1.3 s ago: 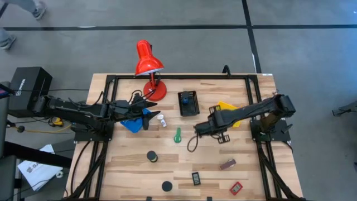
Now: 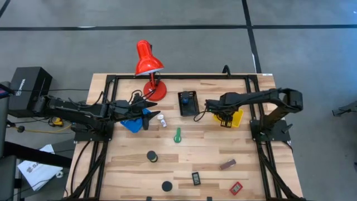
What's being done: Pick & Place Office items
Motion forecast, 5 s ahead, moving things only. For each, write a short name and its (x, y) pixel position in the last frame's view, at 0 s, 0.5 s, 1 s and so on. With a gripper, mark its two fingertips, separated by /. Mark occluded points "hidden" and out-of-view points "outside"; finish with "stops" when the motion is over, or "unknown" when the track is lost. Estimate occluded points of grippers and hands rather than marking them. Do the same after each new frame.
robot's right gripper: (227, 116)/(228, 110) (228, 113)/(229, 107) (219, 124)/(218, 118) (214, 135)/(213, 129) (210, 137)/(209, 131) (207, 127)/(207, 122) (208, 142)/(205, 133) (205, 171)/(199, 164) (204, 180)/(197, 177) (200, 175)/(192, 174) (199, 175)/(192, 176)

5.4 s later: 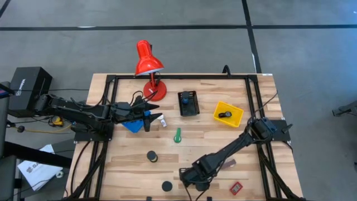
black digital clock: hidden hidden hidden hidden hidden hidden hidden (202, 114) (198, 109) (189, 113) (182, 114)
robot's left gripper: (160, 107)/(162, 114) (160, 107)/(162, 114) (160, 107)/(162, 114) (160, 107)/(162, 114) (160, 107)/(162, 114) (160, 107)/(162, 113) (160, 107)/(162, 113) (160, 105)/(163, 112) (160, 102)/(162, 107) (165, 108)/(167, 112) (174, 114)/(177, 118)
robot's right gripper: (198, 175)/(191, 176) (198, 175)/(191, 175) (198, 177)/(191, 177) (197, 177)/(190, 177) (197, 173)/(191, 172) (200, 144)/(197, 139) (216, 123)/(214, 118) (207, 119)/(207, 114) (199, 112)/(200, 107) (189, 116)/(190, 110) (184, 117)/(185, 111)

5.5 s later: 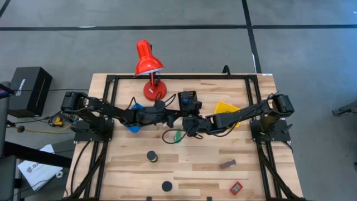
black digital clock: (182, 113) (181, 112) (180, 112) (177, 111) (169, 111) (147, 112) (139, 116) (138, 116) hidden hidden hidden
robot's left gripper: (178, 112)/(182, 115) (178, 112)/(181, 114) (179, 110)/(180, 111) (179, 110)/(180, 111) (169, 108)/(170, 109) (145, 113)/(146, 113) (140, 118)/(141, 119) (139, 118)/(142, 119) (142, 109)/(146, 113) (148, 115)/(150, 118) (143, 121)/(143, 121)
robot's right gripper: (184, 115)/(185, 110) (181, 114)/(181, 109) (181, 114)/(181, 109) (180, 115)/(181, 108) (182, 118)/(183, 111) (183, 119)/(183, 111) (182, 120)/(183, 112) (182, 121)/(182, 114) (180, 128)/(180, 120) (180, 133)/(178, 125) (180, 133)/(178, 125)

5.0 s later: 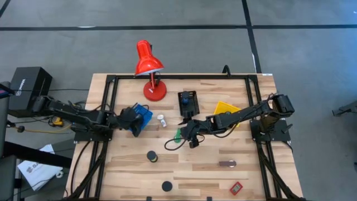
robot's left gripper: (143, 121)/(143, 121) (140, 114)/(140, 114) (140, 115)/(140, 115) (152, 106)/(152, 106) (153, 108)/(153, 108) (156, 121)/(156, 121) (165, 125)/(164, 128) (171, 137)/(170, 141) (167, 150)/(166, 159) (157, 147)/(158, 156) (153, 148)/(154, 159)
robot's right gripper: (180, 133)/(178, 125) (180, 133)/(178, 125) (180, 133)/(178, 125) (187, 134)/(185, 126) (205, 131)/(203, 122) (209, 128)/(207, 119) (209, 129)/(206, 120) (205, 127)/(203, 118) stops

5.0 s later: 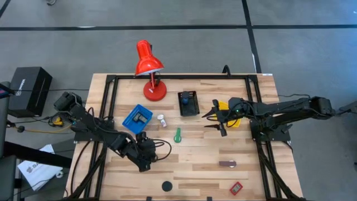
green bottle with black cap: (152, 156) (152, 156) (153, 156) (159, 153) (177, 135) (186, 114) (187, 105) stops
robot's left gripper: (153, 148)/(154, 159) (152, 150)/(153, 161) (153, 150)/(154, 159) (156, 148)/(157, 157) (177, 130)/(178, 138) (187, 104)/(190, 111) (185, 99)/(188, 106) (185, 100)/(188, 107) stops

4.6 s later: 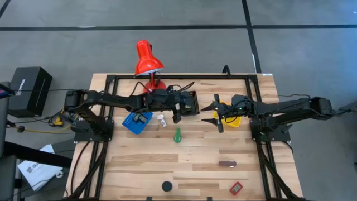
robot's right gripper: (201, 120)/(200, 111) (196, 132)/(194, 124) (217, 159)/(216, 151) (224, 171)/(225, 163) (225, 168)/(224, 162) (222, 163)/(222, 162) (216, 149)/(216, 149) (222, 127)/(222, 126) (226, 112)/(226, 112) (227, 114)/(228, 113) (226, 115)/(229, 112)

